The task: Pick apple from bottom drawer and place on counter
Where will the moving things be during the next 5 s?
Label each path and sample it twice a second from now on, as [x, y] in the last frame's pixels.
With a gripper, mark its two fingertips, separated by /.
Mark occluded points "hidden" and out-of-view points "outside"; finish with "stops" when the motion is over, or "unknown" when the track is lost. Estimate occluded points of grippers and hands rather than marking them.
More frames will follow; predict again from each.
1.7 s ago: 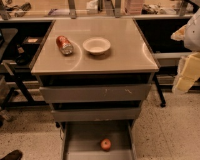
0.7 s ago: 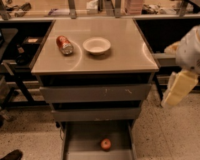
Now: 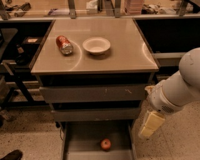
white gripper with yellow fingers: [141, 137]/[145, 89] [140, 140]/[145, 92] [136, 144]/[142, 99] [131, 148]/[139, 108] [126, 153]/[136, 116] [121, 157]/[133, 124] [116, 159]/[131, 134] [115, 159]/[130, 134] [113, 159]/[125, 134] [110, 158]/[121, 135] [109, 158]/[120, 136]

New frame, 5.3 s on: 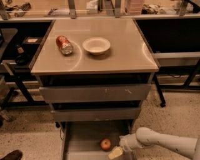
white gripper with yellow fingers: [108, 158]/[120, 137] [107, 158]/[118, 136] [106, 156]/[117, 135] [105, 155]/[116, 135] [104, 154]/[115, 135] [102, 153]/[113, 134] [100, 152]/[112, 134] [100, 153]/[111, 135] [99, 154]/[110, 136] [99, 150]/[106, 139] [99, 149]/[104, 140]

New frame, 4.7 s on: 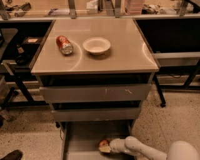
red apple: [104, 145] [104, 145] [103, 145] [103, 144] [102, 142] [104, 141] [105, 141] [107, 138] [113, 134] [118, 130] [120, 127]
white gripper with yellow fingers: [99, 149]/[104, 140] [99, 149]/[104, 140] [99, 148]/[104, 139] [97, 147]/[103, 138] [96, 145]/[102, 136] [98, 144]/[104, 135] [98, 145]/[105, 135] [100, 142]/[108, 132] [106, 136]/[116, 127] [110, 132]/[122, 123] [111, 129]/[123, 121]

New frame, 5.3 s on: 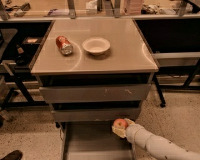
red apple: [120, 126] [125, 120] [129, 113] [129, 112] [129, 106] [129, 97] [130, 88] [131, 79] [134, 73] [141, 61] [142, 54]
white gripper with yellow fingers: [112, 128]/[124, 119] [116, 121]/[130, 113] [119, 115]/[135, 106] [119, 114]/[134, 105] [119, 108]/[134, 99] [119, 99]/[135, 90] [119, 90]/[136, 80] [120, 81]/[138, 70] [122, 75]/[142, 65] [129, 64]/[148, 54] [130, 57]/[149, 47]

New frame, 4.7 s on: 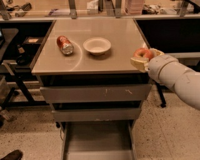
red apple: [143, 57] [142, 52] [140, 49] [137, 47] [131, 48] [130, 48] [130, 49] [130, 50] stops
white gripper with yellow fingers: [131, 60]/[150, 50] [130, 55]/[148, 45] [128, 51]/[145, 42] [125, 49]/[141, 41] [122, 49]/[135, 42] [121, 49]/[134, 42] [121, 49]/[134, 43] stops

